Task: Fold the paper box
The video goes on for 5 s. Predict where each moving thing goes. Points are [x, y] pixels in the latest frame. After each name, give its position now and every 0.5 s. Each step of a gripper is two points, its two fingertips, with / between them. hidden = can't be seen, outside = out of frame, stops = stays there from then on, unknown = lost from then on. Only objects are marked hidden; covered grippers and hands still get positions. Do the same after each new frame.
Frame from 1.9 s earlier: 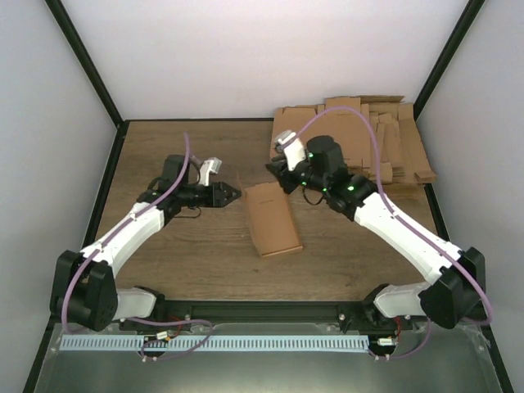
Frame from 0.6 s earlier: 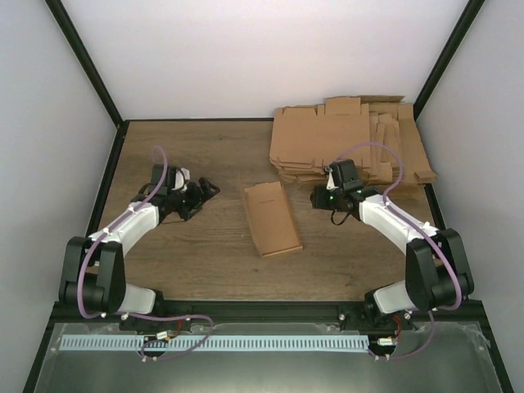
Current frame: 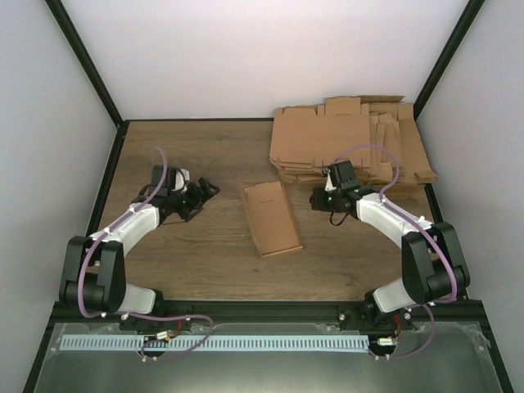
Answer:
brown cardboard box: [271, 219] [271, 219] [271, 219] [271, 219] [269, 212] [268, 197] [276, 179] [276, 185] [273, 191] [270, 193] [269, 196]
robot's left gripper: [202, 206]/[219, 189] [202, 207]/[219, 190] [204, 208]/[221, 190] [206, 208]/[223, 191] [206, 209]/[223, 192] [204, 206]/[222, 189] [201, 178]/[219, 165] [212, 171]/[227, 165] [230, 167]/[240, 165] [238, 171]/[243, 169] [244, 174]/[247, 173]
robot's right gripper: [311, 199]/[323, 201] [310, 201]/[322, 203] [305, 205]/[315, 205] [286, 211]/[295, 210] [287, 215]/[293, 215] [291, 194]/[292, 194] [298, 174]/[299, 174] [303, 173]/[303, 173] [296, 181]/[297, 181] [291, 185]/[291, 184] [290, 186]/[290, 186]

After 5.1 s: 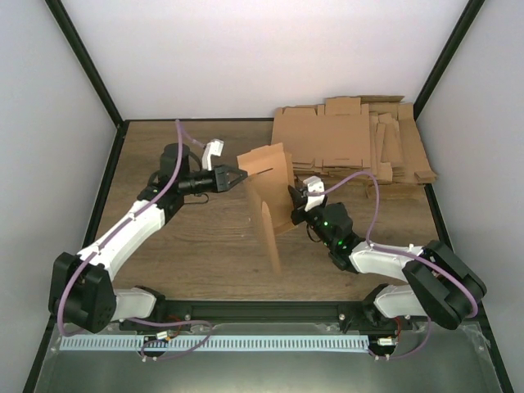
brown cardboard box: [269, 196] [261, 206] [258, 221] [259, 223] [261, 224] [263, 225] [264, 227] [265, 229] [266, 232] [272, 240] [276, 244]
robot's left gripper: [246, 174]/[246, 174] [241, 179]/[241, 179] [242, 198]/[242, 198] [240, 200]/[240, 200] [243, 202]/[243, 203] [244, 203]/[244, 203] [246, 205]/[246, 205] [246, 207]/[246, 207] [246, 209]/[247, 209] [255, 214]/[255, 214] [258, 216]/[258, 216]
robot's right gripper: [289, 187]/[290, 187] [281, 196]/[294, 188] [302, 186]/[318, 183] [301, 207]/[313, 207] [300, 214]/[310, 213] [293, 218]/[302, 217] [293, 201]/[302, 200] [288, 197]/[296, 195] [285, 200]/[290, 198] [287, 202]/[292, 200] [294, 202]/[302, 199]

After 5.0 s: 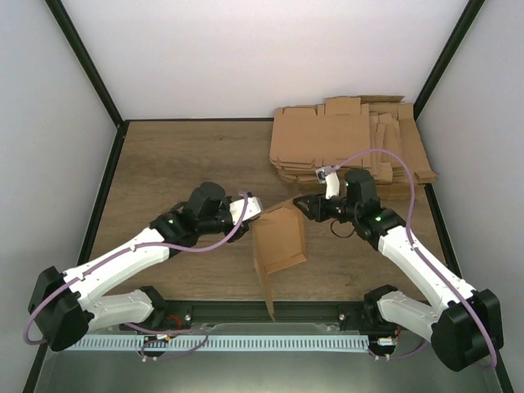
brown cardboard box: [276, 244] [278, 243] [278, 244] [278, 245] [278, 245] [278, 245] [279, 247] [282, 255] [274, 251] [274, 236] [269, 208]
robot's left gripper: [258, 216]/[258, 216] [258, 216]/[258, 216] [259, 216]/[259, 217] [260, 217]/[260, 217] [260, 217]/[260, 217] [260, 217]/[260, 217] [260, 217]/[260, 218] [256, 211]/[260, 222] [249, 210]/[255, 225] [228, 193]/[249, 221] [230, 174]/[257, 189]
robot's right gripper: [294, 202]/[302, 199] [294, 176]/[305, 171] [278, 189]/[284, 170] [281, 192]/[284, 171] [276, 209]/[276, 190] [275, 221]/[274, 207] [276, 211]/[276, 210] [279, 213]/[279, 213] [282, 208]/[282, 208] [283, 204]/[283, 204] [286, 182]/[287, 181]

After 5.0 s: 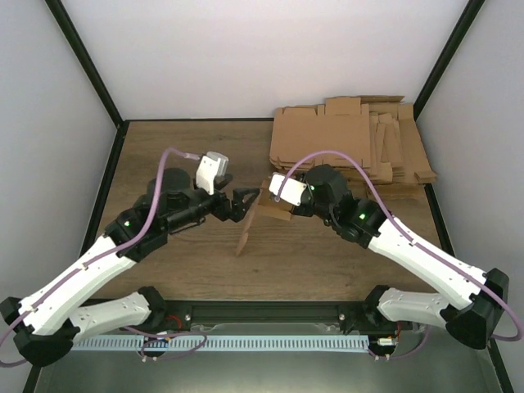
brown cardboard box: [269, 205] [269, 209] [262, 206] [259, 206] [257, 205] [256, 206] [255, 206] [253, 206] [253, 208] [255, 210] [258, 209]
robot's left gripper: [233, 176]/[259, 191] [240, 194]/[266, 206] [235, 197]/[260, 207] [236, 200]/[257, 208] [235, 201]/[248, 206] [229, 201]/[246, 207] [229, 200]/[243, 206] [231, 192]/[243, 196] [238, 194]/[238, 194] stops
robot's right gripper: [286, 182]/[286, 181] [283, 181]/[283, 181] [277, 179]/[277, 179] [276, 179]/[276, 179] [275, 180]/[275, 179] [275, 180]/[275, 179] [274, 180]/[274, 180] [274, 180]/[274, 180] [273, 181]/[273, 180] [270, 189]/[274, 178] [274, 177]/[289, 152]

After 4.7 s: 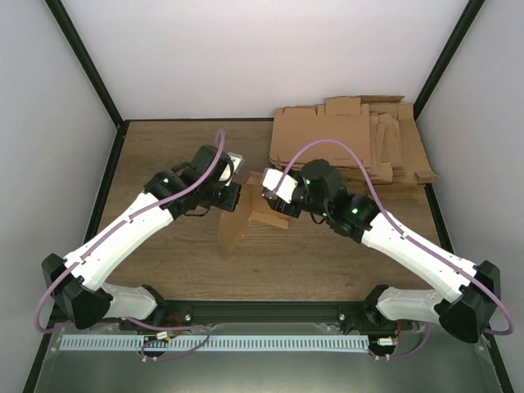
brown cardboard box: [256, 210] [258, 209] [259, 210] [259, 213] [259, 214] [259, 215] [260, 214] [261, 213] [265, 210] [269, 210] [260, 224]
robot's left gripper: [237, 193]/[237, 193] [239, 193]/[239, 193] [239, 193]/[240, 194] [241, 193]/[242, 193] [242, 192]/[242, 192] [244, 192]/[244, 192] [244, 192]/[244, 192] [245, 192]/[245, 192] [247, 191]/[247, 191] [242, 185]/[254, 187] [215, 150]/[239, 161]
robot's right gripper: [265, 195]/[273, 175] [280, 142]/[298, 128] [277, 163]/[287, 157] [273, 188]/[281, 182] [266, 200]/[278, 188] [266, 203]/[278, 187] [270, 196]/[278, 184] [274, 190]/[280, 181] [273, 185]/[277, 180] [272, 180]/[273, 179] [281, 199]/[282, 199]

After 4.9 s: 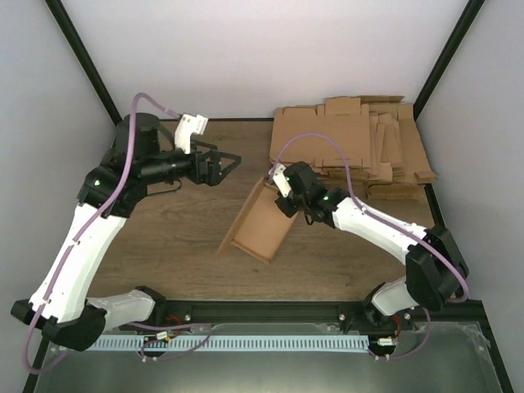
brown cardboard box: [260, 222] [260, 238] [254, 241] [249, 239] [246, 238] [243, 238] [241, 239] [243, 239] [243, 236] [245, 233] [251, 233]
robot's left gripper: [218, 149]/[240, 159] [215, 191]/[240, 199] [216, 204]/[240, 214] [227, 209]/[239, 215] [231, 209]/[231, 209] [231, 208]/[231, 209] [230, 209]/[230, 209] [233, 211]/[233, 211] [235, 209]/[236, 210] [236, 208]/[236, 209] [238, 206]/[239, 207]
robot's right gripper: [280, 193]/[281, 192] [284, 231]/[285, 230] [279, 232]/[280, 232] [279, 233]/[280, 232] [274, 237]/[276, 236] [273, 239]/[274, 238] [268, 244]/[275, 240] [271, 252]/[281, 245] [282, 249]/[287, 246] [272, 237]/[286, 230] [271, 229]/[283, 223]

